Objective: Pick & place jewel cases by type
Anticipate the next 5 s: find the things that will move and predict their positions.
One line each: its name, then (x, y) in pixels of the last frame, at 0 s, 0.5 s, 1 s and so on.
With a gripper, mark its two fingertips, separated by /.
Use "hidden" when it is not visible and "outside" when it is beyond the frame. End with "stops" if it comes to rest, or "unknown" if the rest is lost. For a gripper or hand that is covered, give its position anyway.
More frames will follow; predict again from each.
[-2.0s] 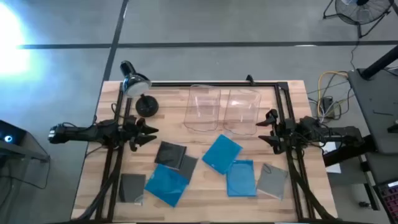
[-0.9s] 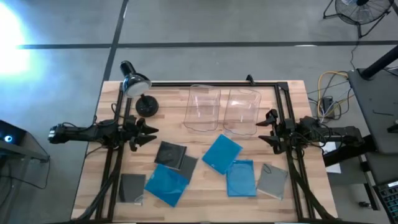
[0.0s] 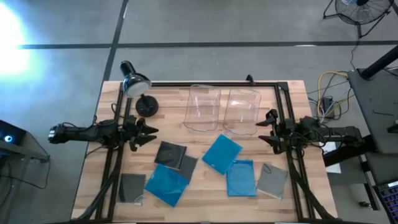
robot's left gripper: (159, 132)/(157, 137) (159, 132)/(157, 137) (159, 132)/(157, 137) (159, 134)/(157, 134) (158, 129)/(157, 127) (162, 130)/(162, 130) (172, 139)/(174, 141) (188, 142)/(190, 147) (206, 150)/(209, 156) (210, 152)/(212, 159) (200, 148)/(203, 155)
robot's right gripper: (258, 136)/(256, 126) (258, 136)/(255, 125) (255, 127)/(251, 125) (247, 150)/(246, 152) (238, 156)/(243, 156) (236, 163)/(243, 164) (234, 154)/(240, 156) (229, 153)/(235, 154) (229, 152)/(235, 152) (223, 153)/(228, 153) (227, 157)/(227, 157)

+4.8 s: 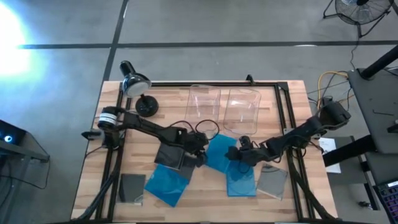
blue plastic disc case: (221, 153) (219, 141) (205, 106) (204, 110) (203, 114) stops
blue plastic disc case: (167, 185) (167, 185) (167, 185) (167, 185) (167, 185) (167, 185) (167, 186) (166, 191) (168, 199) stops
robot's left gripper: (205, 149)/(208, 156) (187, 137)/(190, 144) (174, 121)/(179, 128) (163, 133)/(169, 139) (155, 152)/(159, 158) (150, 169)/(152, 175) (156, 173)/(158, 178) (161, 180)/(164, 184) (168, 186)/(169, 192) (168, 180)/(169, 186) (163, 182)/(164, 188)
robot's right gripper: (226, 155)/(227, 155) (226, 142)/(226, 142) (211, 109)/(212, 109) (210, 111)/(216, 110) (221, 148)/(225, 142) (208, 174)/(214, 171) (195, 189)/(201, 186) (180, 191)/(186, 189) (177, 186)/(182, 183) (186, 196)/(191, 191) (191, 211)/(195, 206)

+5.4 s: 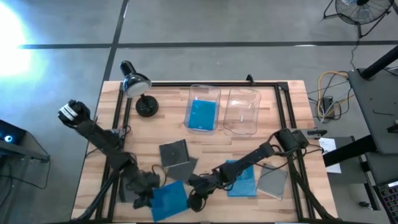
blue plastic disc case: (169, 201) (169, 201) (169, 201) (169, 203) (172, 199) (177, 199) (185, 180) (199, 134) (209, 98) (207, 104) (205, 110)
robot's left gripper: (153, 200)/(152, 208) (147, 206)/(145, 214) (152, 203)/(152, 211) (154, 202)/(154, 210) (156, 201)/(156, 208) (158, 198)/(159, 206) (149, 201)/(149, 208) (152, 179)/(155, 184) (155, 169)/(158, 174) (155, 168)/(158, 173) (156, 164)/(159, 169)
robot's right gripper: (187, 207)/(191, 202) (188, 199)/(192, 195) (183, 198)/(188, 195) (181, 199)/(185, 195) (179, 196)/(183, 192) (184, 196)/(188, 192) (195, 189)/(195, 189) (216, 113)/(216, 113) (204, 110)/(204, 110) (212, 131)/(218, 128) (204, 123)/(208, 120)

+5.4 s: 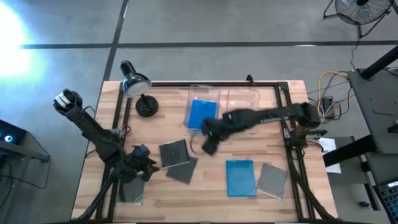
blue plastic disc case: (241, 178) (241, 178) (241, 178) (241, 178) (241, 178) (231, 187) (225, 193) (224, 190) (221, 186) (219, 182) (213, 142)
dark grey slim jewel case: (182, 169) (182, 169) (182, 169) (182, 169) (182, 169) (182, 169) (182, 169) (182, 168) (181, 167) (180, 166) (170, 158)
robot's left gripper: (156, 164)/(160, 169) (159, 162)/(163, 167) (160, 158)/(164, 163) (163, 160)/(166, 165) (183, 165)/(184, 171) (207, 179)/(207, 186) (205, 178)/(206, 185) (205, 192)/(207, 199) (199, 193)/(200, 201) (202, 183)/(203, 191) (173, 162)/(178, 169)
robot's right gripper: (209, 138)/(212, 134) (205, 115)/(207, 114) (207, 115)/(209, 113) (239, 134)/(243, 131) (248, 168)/(257, 167) (237, 179)/(246, 178) (240, 190)/(249, 188) (229, 198)/(236, 195) (214, 192)/(219, 187) (218, 198)/(220, 197) (216, 139)/(216, 139)

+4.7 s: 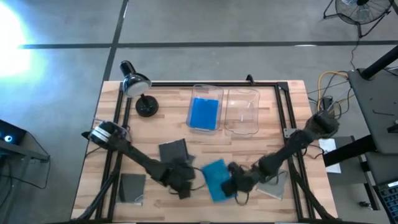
blue plastic disc case: (218, 180) (209, 126) (204, 111) (204, 111) (205, 110) stops
dark grey slim jewel case: (180, 166) (170, 158) (170, 158) (170, 158) (170, 158) (170, 158) (171, 158) (172, 157) (178, 154) (183, 159) (187, 163)
robot's left gripper: (192, 174)/(194, 182) (172, 154)/(176, 161) (155, 144)/(160, 149) (152, 145)/(158, 148) (152, 145)/(158, 148) (155, 147)/(161, 149) (160, 148)/(165, 150) (161, 149)/(165, 152) (165, 149)/(168, 153) (162, 143)/(166, 147) (172, 148)/(175, 153)
robot's right gripper: (220, 188)/(221, 188) (210, 119)/(211, 119) (215, 131)/(224, 128) (189, 164)/(198, 161) (177, 150)/(186, 148) (173, 150)/(182, 148) (174, 148)/(181, 145) (176, 150)/(181, 147) (181, 147)/(181, 146) (203, 162)/(204, 161) (195, 173)/(204, 173)

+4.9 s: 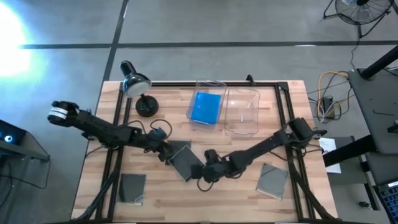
black CD jewel case: (178, 153) (185, 160) (189, 161) (190, 160) (195, 152) (219, 129) (238, 117) (239, 123) stops
dark grey slim jewel case: (186, 163) (191, 165) (188, 165) (189, 164) (189, 163) (188, 162) (188, 162) (188, 162) (190, 164) (193, 170) (195, 176)
robot's left gripper: (170, 146)/(174, 151) (178, 158)/(181, 164) (175, 168)/(176, 173) (179, 166)/(180, 171) (176, 164)/(177, 170) (161, 165)/(162, 172) (163, 161)/(165, 167) (169, 151)/(173, 156) (178, 151)/(182, 157) (182, 162)/(184, 167) (184, 174)/(185, 178)
robot's right gripper: (193, 172)/(201, 171) (189, 179)/(199, 180) (192, 168)/(202, 168) (186, 167)/(193, 165) (195, 168)/(195, 168) (250, 119)/(250, 119) (245, 118)/(252, 120) (216, 167)/(224, 166) (195, 174)/(202, 176) (199, 173)/(206, 175) (204, 181)/(211, 181)

